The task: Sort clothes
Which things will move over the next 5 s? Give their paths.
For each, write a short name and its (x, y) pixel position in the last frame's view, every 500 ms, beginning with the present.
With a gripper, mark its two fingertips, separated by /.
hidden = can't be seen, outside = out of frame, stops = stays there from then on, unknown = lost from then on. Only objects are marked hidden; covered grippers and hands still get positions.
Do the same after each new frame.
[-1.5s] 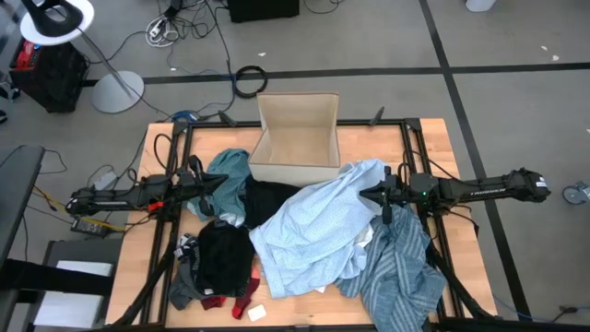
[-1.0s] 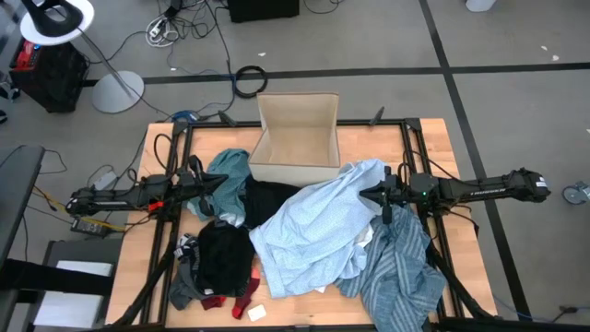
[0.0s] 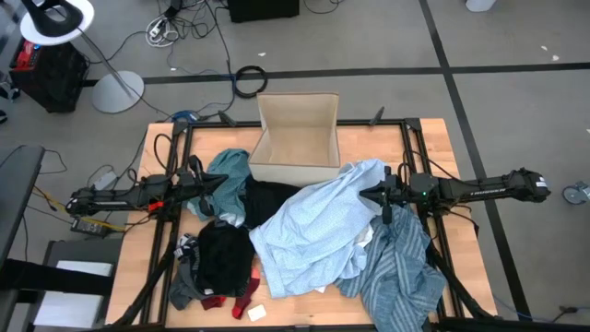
robot's left gripper: (228, 176)/(228, 177) (228, 176)/(228, 177) (228, 176)/(228, 177) (228, 176)/(228, 177) (228, 176)/(228, 177) (228, 176)/(228, 177) (227, 175)/(227, 176) (226, 174)/(227, 175) (225, 172)/(225, 173) (220, 178)/(220, 178) (232, 192)/(232, 193)

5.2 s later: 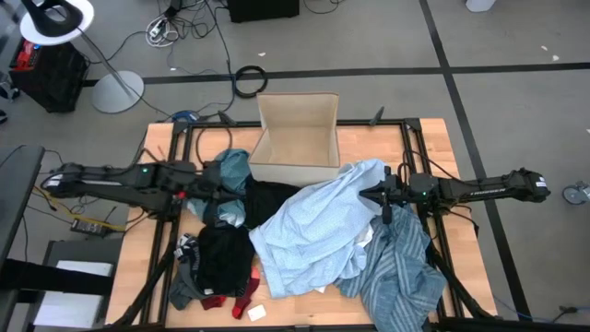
black garment: (268, 200) (268, 200) (268, 200) (268, 198) (269, 177) (285, 145) (301, 129) (304, 136) (306, 143) stops
robot's left gripper: (243, 196)/(243, 197) (249, 194)/(250, 202) (254, 197)/(256, 205) (257, 193)/(257, 193) (262, 161)/(262, 161) (278, 99)/(278, 99) (294, 105)/(294, 105) (299, 114)/(302, 119) (286, 127)/(289, 134) (269, 141)/(272, 149) (254, 178)/(256, 185)
robot's right gripper: (359, 194)/(359, 193) (359, 194)/(359, 193) (359, 194)/(359, 193) (359, 194)/(359, 193) (359, 194)/(359, 193) (359, 194)/(359, 192) (359, 193)/(359, 192) (359, 193)/(359, 192) (359, 191)/(359, 190) (360, 187)/(360, 186) (360, 182)/(360, 178)

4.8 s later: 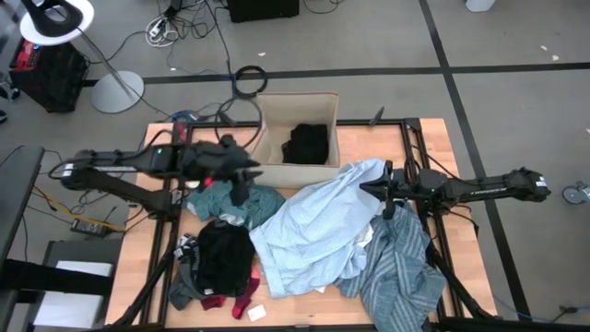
light blue shirt: (315, 231) (315, 231) (315, 231) (315, 231) (315, 231) (318, 227) (318, 206) (307, 166) (304, 134) (303, 164) (303, 166)
robot's left gripper: (259, 165)/(262, 173) (251, 184)/(253, 191) (251, 193)/(252, 200) stops
robot's right gripper: (360, 186)/(360, 184) (351, 184)/(352, 175) (322, 211)/(321, 192) (302, 224)/(299, 205) (307, 225)/(304, 210) (315, 201)/(315, 201) (312, 153)/(312, 153) (300, 52)/(300, 52) (295, 49)/(295, 49) (288, 129)/(288, 129) (292, 148)/(294, 143)

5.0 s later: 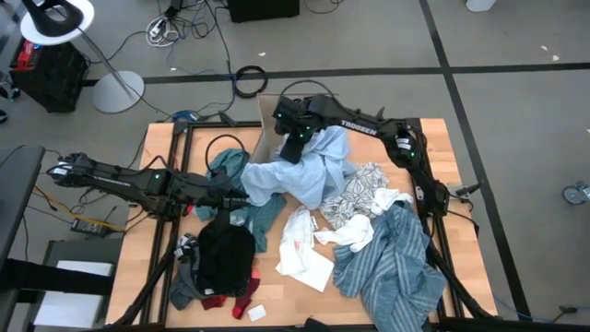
light blue shirt: (303, 166) (303, 165) (303, 165) (303, 165) (303, 165) (298, 166) (293, 163) stops
robot's left gripper: (249, 196)/(250, 203) (249, 195)/(250, 202) (249, 195)/(250, 202) (248, 196)/(249, 204) (249, 196)/(250, 203) (249, 195)/(250, 202) (249, 195)/(250, 202) (248, 194)/(250, 201) (248, 194)/(249, 201) (244, 183)/(248, 190) (247, 175)/(251, 181)
robot's right gripper: (292, 148)/(294, 143) (310, 133)/(315, 123) (349, 148)/(355, 136) (352, 184)/(357, 173) (344, 178)/(349, 168) (335, 175)/(335, 175) (328, 140)/(328, 140) (295, 102)/(295, 102) (299, 135)/(302, 130) (311, 136)/(316, 125) (321, 149)/(325, 137)

